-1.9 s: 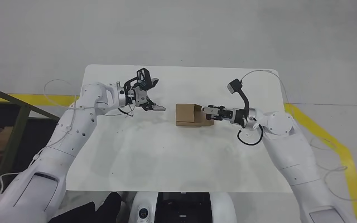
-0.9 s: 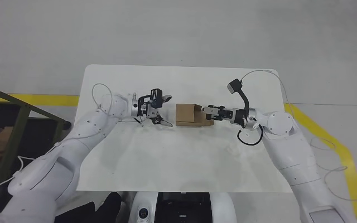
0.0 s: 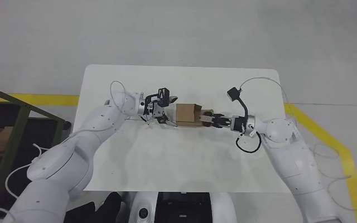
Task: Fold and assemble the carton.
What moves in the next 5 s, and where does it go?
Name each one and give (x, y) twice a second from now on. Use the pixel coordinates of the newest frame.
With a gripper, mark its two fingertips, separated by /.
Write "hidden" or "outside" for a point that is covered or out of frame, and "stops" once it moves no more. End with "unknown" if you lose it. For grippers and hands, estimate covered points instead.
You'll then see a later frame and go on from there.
robot's left gripper: (177, 98)/(176, 127) (178, 99)/(177, 128) (179, 100)/(178, 129) (181, 104)/(180, 125) stops
robot's right gripper: (199, 118)/(202, 118) (198, 126)/(199, 126) (200, 129)/(200, 130) (200, 127)/(200, 127) (198, 123)/(199, 123) (196, 120)/(196, 120) (191, 119)/(191, 119) (189, 118)/(189, 118) (200, 111)/(200, 111) (205, 105)/(205, 105) (196, 112)/(196, 113)

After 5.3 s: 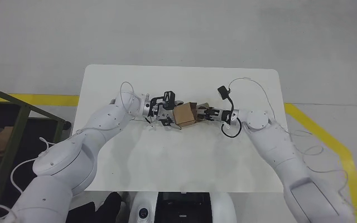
robot's right gripper: (196, 111)/(196, 111) (198, 105)/(198, 105) (197, 102)/(197, 102) (191, 113)/(191, 113) (187, 117)/(187, 117) (188, 117)/(188, 117) (201, 109)/(201, 109) (199, 119)/(199, 119) (192, 118)/(192, 118) (185, 120)/(185, 120) (191, 116)/(192, 116)

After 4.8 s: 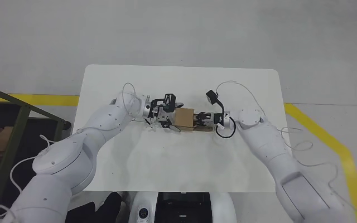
robot's right gripper: (187, 119)/(187, 119) (204, 109)/(204, 109) (208, 117)/(214, 121) (206, 120)/(212, 124) (202, 120)/(207, 123) (200, 121)/(203, 124) (199, 123)/(205, 122) (198, 122)/(204, 121) (193, 119)/(196, 119) (192, 118)/(194, 120) (194, 115)/(195, 117)

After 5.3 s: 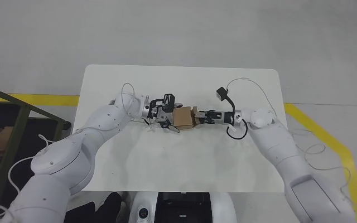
robot's right gripper: (195, 114)/(196, 117) (194, 114)/(196, 116) (192, 114)/(194, 115) (189, 115)/(191, 116) (187, 116)/(190, 117) (192, 114)/(194, 115) (191, 114)/(193, 115) (189, 113)/(193, 114) (191, 112)/(194, 113) (185, 114)/(188, 115) (192, 108)/(201, 111)

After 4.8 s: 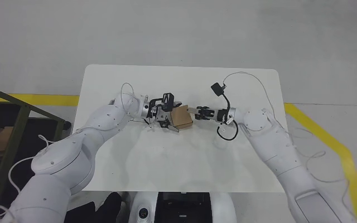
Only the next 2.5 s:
robot's left gripper: (181, 103)/(178, 132) (172, 94)/(172, 124) (147, 78)/(154, 109) (129, 63)/(141, 92) (120, 55)/(135, 84) (120, 55)/(135, 84)
robot's right gripper: (188, 110)/(195, 112) (199, 102)/(207, 104) (218, 91)/(224, 88) (233, 80)/(242, 75) (242, 74)/(250, 70) (242, 74)/(250, 70)

